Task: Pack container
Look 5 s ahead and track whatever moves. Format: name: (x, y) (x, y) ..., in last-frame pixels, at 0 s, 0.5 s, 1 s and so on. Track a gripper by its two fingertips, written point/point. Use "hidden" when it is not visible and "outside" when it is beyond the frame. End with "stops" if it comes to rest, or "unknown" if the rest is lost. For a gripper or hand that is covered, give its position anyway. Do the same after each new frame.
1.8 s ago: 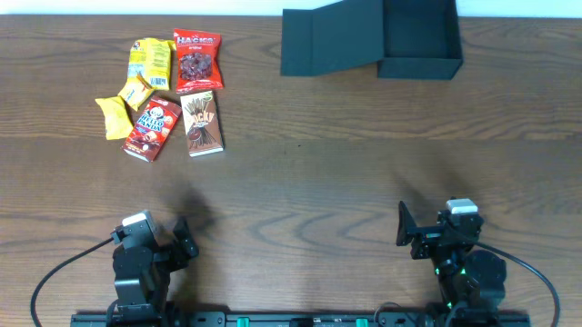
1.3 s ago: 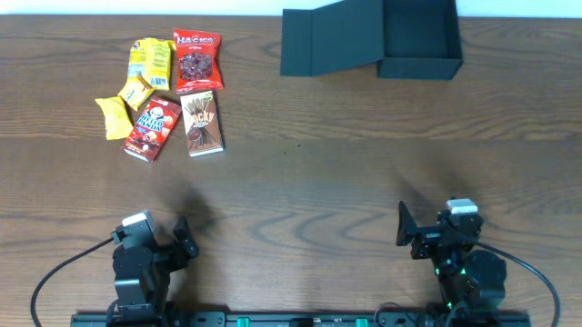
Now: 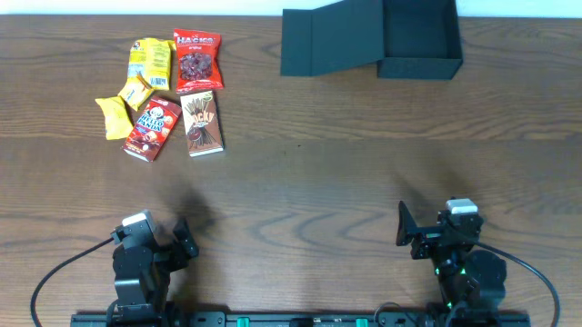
dark green box with hinged lid: (375, 39) (375, 39) (375, 39) (375, 39) (375, 39) (375, 39) (375, 39) (375, 44) (375, 48) stops
robot's right gripper: (402, 204)/(449, 199) (380, 212)/(418, 203) (364, 220)/(388, 197) (370, 146)/(404, 145) (386, 67)/(426, 75) (387, 53)/(428, 49) (383, 61)/(421, 49) (384, 69)/(421, 55) (365, 77)/(398, 62) (367, 75)/(397, 58) (376, 90)/(398, 72)

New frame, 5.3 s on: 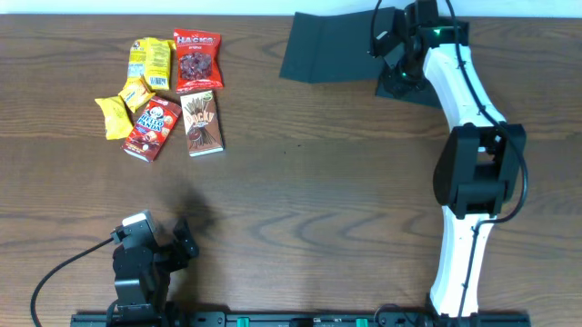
dark green box with hinged lid: (376, 55) (356, 72) (335, 90) (315, 105) (315, 110) (316, 104) stops
robot's right gripper: (388, 89)/(399, 80) (366, 100)/(367, 99) (307, 112)/(307, 112) (271, 118)/(271, 118) (273, 109)/(273, 109) (274, 111)/(274, 111) (274, 110)/(274, 110) (276, 110)/(276, 110) (259, 109)/(291, 111) (283, 12)/outside outside

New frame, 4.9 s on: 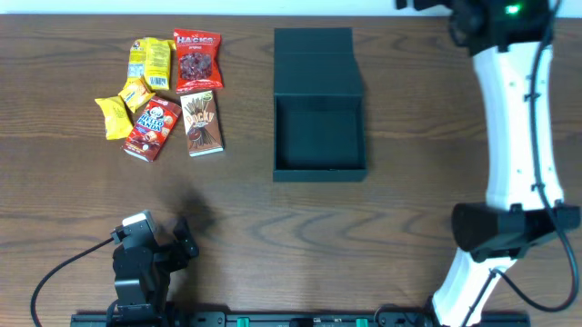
large yellow snack bag: (150, 64) (150, 64) (150, 64) (150, 64) (150, 64) (150, 64) (150, 63) (151, 59) (148, 48) hidden (306, 121)
robot's left gripper: (143, 234)/(184, 221) (147, 221)/(184, 205) (159, 196)/(176, 179) (142, 159)/(176, 134) (109, 64)/(155, 52) (115, 48)/(157, 44) (132, 66)/(167, 64) (145, 62)/(152, 62) (130, 25)/(133, 25) (231, 59)/(233, 58) (297, 123)/(299, 122)
robot's right gripper: outside outside outside (381, 40)/(415, 26) (375, 45)/(408, 31) (374, 46)/(408, 32) (376, 48)/(411, 34) (376, 48)/(411, 35) (377, 44)/(412, 31) (433, 32)/(471, 31) (434, 35)/(471, 36)

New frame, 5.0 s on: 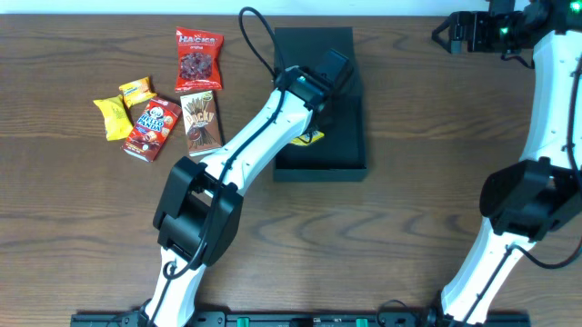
large yellow snack bag: (306, 121) (304, 138) (302, 146) (299, 146) (296, 146) (292, 146) stops
red Hacks candy bag: (198, 60) (198, 60) (198, 60) (198, 60) (198, 60) (198, 60) (198, 60) (198, 59) (200, 54) (211, 40) (275, 76)
robot's left gripper: (297, 123)/(299, 122) (298, 144)/(300, 143) (278, 148)/(316, 136) (299, 140)/(300, 140) (296, 151)/(296, 151) (271, 54)/(276, 54) (172, 43)/(205, 31) (184, 71)/(213, 63) (196, 64)/(198, 64) (196, 42)/(197, 42) (269, 88)/(270, 88)
robot's right gripper: (434, 35)/(471, 36) (433, 36)/(471, 37) (433, 37)/(471, 38) (433, 36)/(471, 38) (434, 35)/(471, 35) (434, 35)/(471, 36) (433, 36)/(471, 37) (433, 38)/(470, 39) (433, 38)/(470, 39) (436, 37)/(475, 38) (494, 41)/(534, 50)

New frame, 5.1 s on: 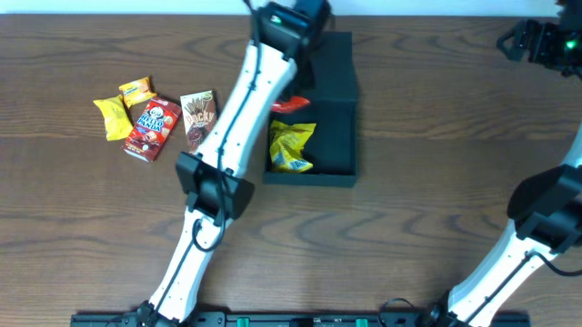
red Hacks candy bag: (291, 85) (311, 106) (264, 79) (236, 70) (239, 84) (239, 92) (232, 89) (258, 118) (295, 131) stops
robot's left gripper: (282, 93)/(283, 93) (298, 114)/(299, 114) (243, 80)/(244, 80) (244, 101)/(246, 101) (242, 105)/(243, 105) (225, 96)/(226, 95) (206, 117)/(207, 117) (262, 123)/(263, 122) (291, 140)/(292, 140) (289, 148)/(300, 145) (280, 141)/(300, 136)
robot's right gripper: (499, 41)/(539, 51) (511, 41)/(548, 53) (507, 42)/(544, 55) (475, 39)/(512, 47) (473, 40)/(510, 48) (473, 40)/(510, 48) (473, 41)/(509, 50) (463, 41)/(499, 48) stops

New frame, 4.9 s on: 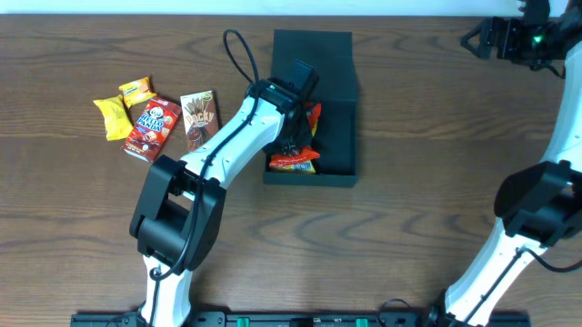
brown Pocky box: (202, 123) (202, 123) (202, 123) (202, 123) (194, 123) (200, 123) (230, 121) (276, 118) (321, 124) (336, 148) (336, 150)
robot's left gripper: (280, 146)/(298, 141) (266, 94)/(298, 89) (172, 98)/(206, 87) (183, 125)/(221, 118) (183, 136)/(219, 127) (190, 136)/(217, 128) (193, 129)/(215, 123) (238, 105)/(263, 103) (311, 122)/(341, 124) (319, 139)/(345, 140) (323, 121)/(357, 126)
robot's right gripper: (463, 40)/(499, 47) (470, 46)/(475, 47) (363, 81)/(363, 81) (365, 83)/(367, 83) (365, 83)/(367, 83) (365, 83)/(367, 83) (380, 80)/(383, 80) (445, 70)/(449, 70) (474, 71)/(478, 71) stops

